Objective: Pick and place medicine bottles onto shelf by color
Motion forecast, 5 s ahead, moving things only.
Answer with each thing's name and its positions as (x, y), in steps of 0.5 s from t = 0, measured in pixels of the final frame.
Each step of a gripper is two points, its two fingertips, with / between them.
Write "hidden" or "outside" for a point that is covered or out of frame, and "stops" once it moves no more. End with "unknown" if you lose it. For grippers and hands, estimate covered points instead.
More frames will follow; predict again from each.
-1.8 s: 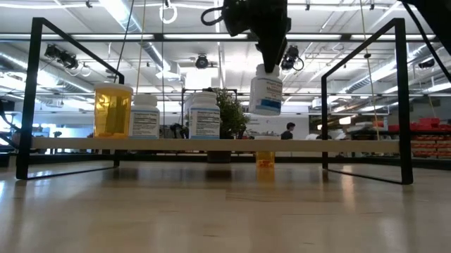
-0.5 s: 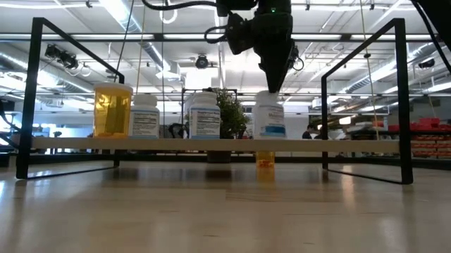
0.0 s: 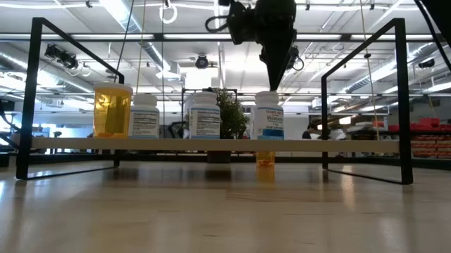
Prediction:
robot's left gripper: outside outside outside outside outside outside outside outside outside outside (37, 82)/(17, 42)
robot's right gripper: (272, 80)/(273, 88) (292, 6)/(285, 28) outside/(292, 9) outside/(292, 9) outside/(293, 9) outside/(293, 9) outside/(292, 9) outside/(292, 9) outside/(293, 9) outside/(335, 10) outside

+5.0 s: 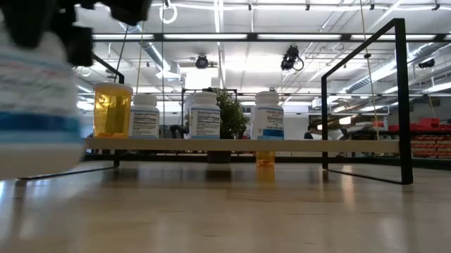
white melatonin bottle: (30, 100) (119, 45) (194, 34) (208, 66) (208, 100) (204, 103) (201, 105) stops
robot's left gripper: (37, 82)/(17, 42) (105, 50)/outside outside (224, 51)/(224, 35) (206, 89)/(206, 83) (205, 96)/(201, 87) (198, 55)/(195, 35) outside (173, 30)/(173, 23) outside outside
robot's right gripper: outside outside outside outside outside outside outside outside outside/(329, 9) (270, 6)/(257, 24) (218, 39)/(212, 53)

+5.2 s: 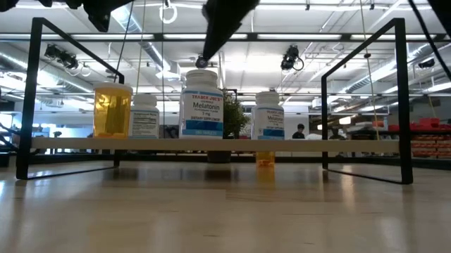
white melatonin bottle: (201, 105) (216, 103) (222, 104) (223, 104) (245, 105) (273, 106) (280, 106) (295, 100) (307, 96) (314, 97) (310, 115)
robot's left gripper: outside outside outside outside (133, 0)/outside (133, 3)/outside (132, 7)/outside stops
robot's right gripper: (211, 48)/(206, 58) (206, 70)/(201, 82) (218, 67)/(209, 80) (226, 76)/(217, 85) (228, 78)/(222, 85) (283, 83)/(270, 88) (283, 82)/(276, 88) (297, 74)/(285, 78) (313, 67)/(307, 73) (315, 76)/(309, 82) (312, 95)/(307, 98)

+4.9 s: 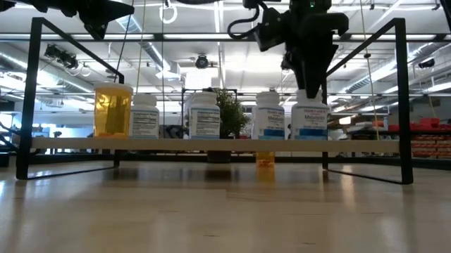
orange pill bottle: (265, 152) (265, 152) (265, 152) (265, 152) (265, 152) (265, 152) (265, 152) (265, 152) (266, 152) (266, 151) (269, 137)
robot's right gripper: (310, 97)/(305, 100) (315, 94)/(308, 98) (311, 94)/(303, 98) (304, 80)/(298, 86) (256, 69)/(259, 73) (255, 119)/(257, 120) (255, 124)/(258, 124) (259, 141)/(262, 138) (262, 145)/(264, 142) (262, 145)/(263, 143) (261, 130)/(262, 129)

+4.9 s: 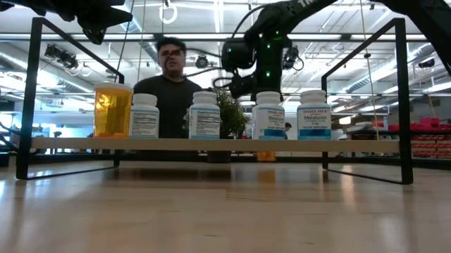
white melatonin bottle: (314, 116) (314, 116) (322, 115) (334, 112) stops
orange pill bottle: (266, 145) (278, 101) (303, 77) (303, 52) (301, 46) (312, 71) (323, 95) (328, 110) stops
robot's right gripper: (262, 137)/(263, 136) (275, 93)/(275, 95) (302, 64)/(299, 71) (296, 44)/(293, 53) (311, 5)/(304, 27) (335, 50)/(321, 63) (324, 75)/(308, 81) (339, 103)/(320, 105) (332, 104)/(313, 107) (331, 104)/(312, 107) (338, 104)/(317, 107)

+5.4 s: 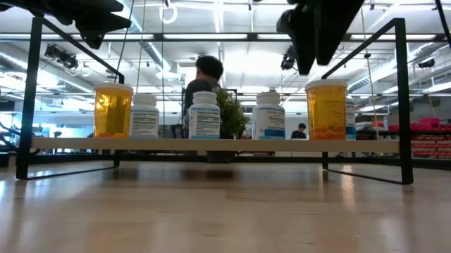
white melatonin bottle: (334, 112) (334, 112) (334, 112) (334, 112) (336, 113) (342, 114) (341, 114) hidden (317, 117) stops
robot's right gripper: (323, 65)/(304, 75) (324, 78)/(308, 79) (340, 90)/(322, 91) (336, 91)/(319, 91) (345, 97)/(328, 96) (353, 112)/(334, 109) (342, 106)/(327, 104) (329, 108)/(319, 106) (317, 111)/(306, 109) (316, 109)/(302, 105) (279, 28)/(272, 39)

